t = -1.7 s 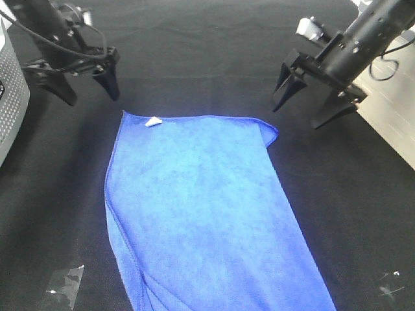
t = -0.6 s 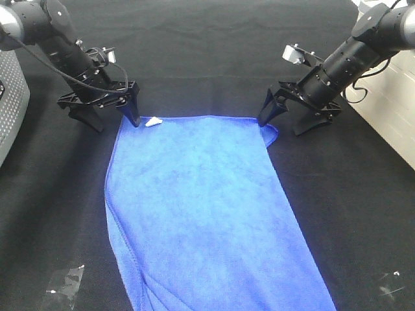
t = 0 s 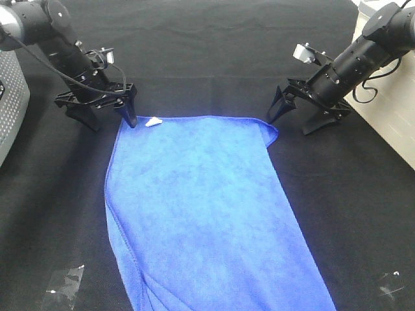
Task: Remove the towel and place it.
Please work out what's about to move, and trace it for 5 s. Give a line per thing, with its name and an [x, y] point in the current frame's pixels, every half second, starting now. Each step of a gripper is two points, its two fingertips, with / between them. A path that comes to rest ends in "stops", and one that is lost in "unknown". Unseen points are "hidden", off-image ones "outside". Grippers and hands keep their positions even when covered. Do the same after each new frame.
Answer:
blue towel: [207, 222] [207, 222] [208, 222] [208, 222] [209, 222] [214, 217] [224, 204] [224, 197] [225, 202] [226, 202] [226, 206]
left gripper: [96, 130]/[133, 127] [114, 130]/[150, 127] [132, 130]/[164, 128] [141, 133]/[158, 132] [149, 135]/[152, 135] [147, 126]/[150, 124] [150, 87]/[153, 86] [157, 73]/[161, 71] [160, 83]/[164, 81] [163, 83]/[167, 81] [164, 89]/[169, 88]
right gripper: [269, 122]/[305, 134] [249, 127]/[285, 136] [232, 131]/[266, 138] [242, 136]/[259, 139] [252, 138]/[255, 139] [261, 121]/[264, 122] [263, 91]/[266, 92] [263, 78]/[267, 79] [262, 85]/[265, 87] [260, 90]/[263, 91] [257, 92]/[262, 93]

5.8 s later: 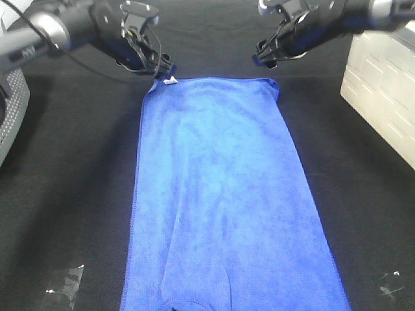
left gripper: [154, 77]/[166, 78] [123, 78]/[156, 82] outside outside outside outside outside outside outside outside outside
right gripper: [256, 63]/[270, 67] [257, 59]/[290, 51] outside outside outside outside outside outside outside outside outside

